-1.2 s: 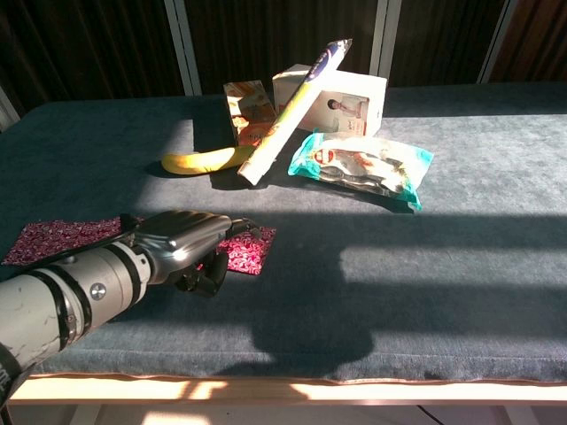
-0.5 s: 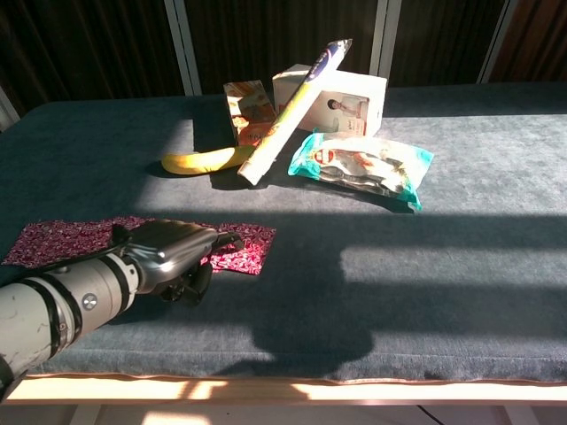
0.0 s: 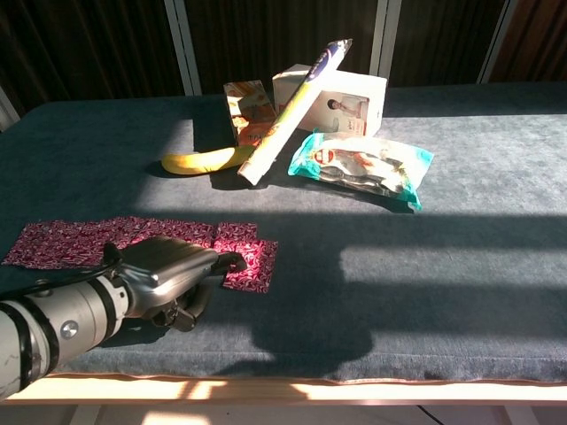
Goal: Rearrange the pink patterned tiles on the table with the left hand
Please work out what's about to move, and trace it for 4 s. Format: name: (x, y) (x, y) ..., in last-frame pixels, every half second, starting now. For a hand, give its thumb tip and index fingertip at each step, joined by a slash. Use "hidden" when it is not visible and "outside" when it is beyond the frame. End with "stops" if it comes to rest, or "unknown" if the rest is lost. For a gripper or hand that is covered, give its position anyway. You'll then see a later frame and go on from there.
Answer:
pink patterned card: (251, 266) (241, 294) (239, 299) stops
pink patterned card: (234, 246) (234, 246) (234, 246) (235, 246) (244, 245) (266, 244) (286, 246) (293, 249) (293, 249)
silver and black robot hand: (204, 287)/(244, 267) (183, 320)/(236, 303) (180, 294)/(230, 274) (182, 264)/(226, 241) (193, 272)/(231, 251) (219, 272)/(257, 251) (235, 255)/(274, 230) (139, 198)/(176, 166) (0, 158)/(27, 120)

